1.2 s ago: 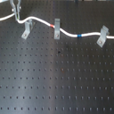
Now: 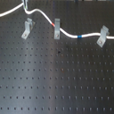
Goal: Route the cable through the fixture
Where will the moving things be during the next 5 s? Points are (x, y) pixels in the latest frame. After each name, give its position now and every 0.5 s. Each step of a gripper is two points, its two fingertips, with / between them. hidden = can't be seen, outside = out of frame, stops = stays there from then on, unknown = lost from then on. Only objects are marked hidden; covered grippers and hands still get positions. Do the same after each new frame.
white cable with colored bands: (52, 24) (52, 23) (52, 24) (52, 24) (52, 24) (52, 24) (52, 25) (51, 26) (51, 26) stops
robot gripper: (25, 9)/(27, 9) (27, 17)/(30, 17) (25, 16)/(27, 17) (26, 16)/(29, 17) (26, 15)/(29, 16) (26, 15)/(28, 16) (27, 15)/(28, 16) (26, 14)/(27, 16) (28, 15)/(28, 16) (30, 14)/(31, 15) (31, 13)/(32, 14)

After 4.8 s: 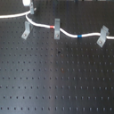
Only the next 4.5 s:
robot gripper: (32, 13)/(32, 14) (31, 13)/(31, 14) (28, 13)/(29, 14) (27, 13)/(28, 15) (26, 14)/(27, 15) (25, 15)/(27, 16) (25, 16)/(27, 17) (24, 17)/(26, 17) (23, 18)/(25, 18) (21, 18)/(24, 18)

